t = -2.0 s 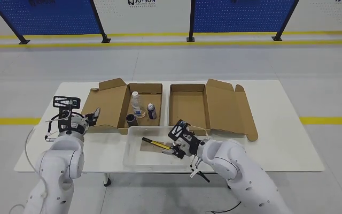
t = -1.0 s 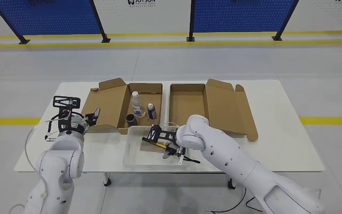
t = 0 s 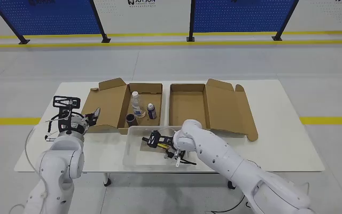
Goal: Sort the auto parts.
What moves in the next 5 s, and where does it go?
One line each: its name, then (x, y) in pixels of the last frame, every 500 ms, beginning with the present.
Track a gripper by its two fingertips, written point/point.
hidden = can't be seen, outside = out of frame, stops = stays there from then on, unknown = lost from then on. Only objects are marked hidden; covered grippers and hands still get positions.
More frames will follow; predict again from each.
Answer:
hammer with yellow and black handle: (161, 146) (159, 149) (158, 150) (158, 150) (158, 150) (158, 150) (158, 150) (156, 148) (154, 145) (151, 143) (149, 139)
robot's right gripper: (166, 157)/(173, 141) (166, 157)/(171, 145) (164, 158)/(170, 144) (167, 159)/(173, 147) (165, 161)/(173, 148) (165, 162)/(172, 150) (168, 157)/(171, 151) (165, 155)/(168, 149) (162, 152)/(165, 145) (159, 150)/(163, 144) (155, 149)/(159, 144)

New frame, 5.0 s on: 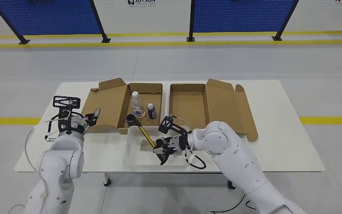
hammer with yellow and black handle: (149, 140) (154, 118) (173, 110) (191, 102) (197, 104) (197, 106) (195, 114) stops
robot's right gripper: (155, 150)/(159, 145) (159, 129)/(163, 124) (194, 101)/(200, 99) (195, 106)/(201, 105) (197, 112)/(203, 111) (197, 113)/(205, 111) (196, 110)/(206, 108) (188, 110)/(199, 103) (170, 137)/(180, 127) (173, 142)/(181, 131) (170, 148)/(178, 136)

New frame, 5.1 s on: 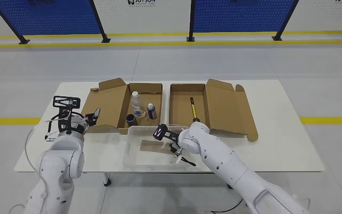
white tape roll: hidden hidden (169, 151) (169, 151) (169, 152) (169, 153) (169, 153) (169, 153) (167, 150) (163, 144) (162, 141)
robot's right gripper: (169, 149)/(178, 135) (167, 151)/(175, 138) (163, 155)/(170, 143) (166, 146)/(173, 134) (171, 148)/(178, 136) (169, 152)/(175, 140) (170, 151)/(174, 142) (170, 152)/(173, 144) (169, 146)/(169, 145) (165, 140)/(165, 140) (161, 141)/(162, 141)

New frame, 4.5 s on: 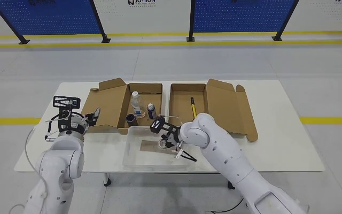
white tape roll: (163, 144) (162, 141) (161, 138) (173, 122) (190, 105) (189, 111) (186, 114) stops
robot's right gripper: (165, 140)/(165, 140) (161, 141)/(162, 141) (160, 139)/(160, 139) (173, 120)/(173, 120) (201, 102)/(201, 102) (195, 111)/(196, 111) (183, 115)/(190, 112) (178, 105)/(190, 101) (189, 97)/(211, 97) (216, 106)/(238, 107) (215, 106)/(237, 107)

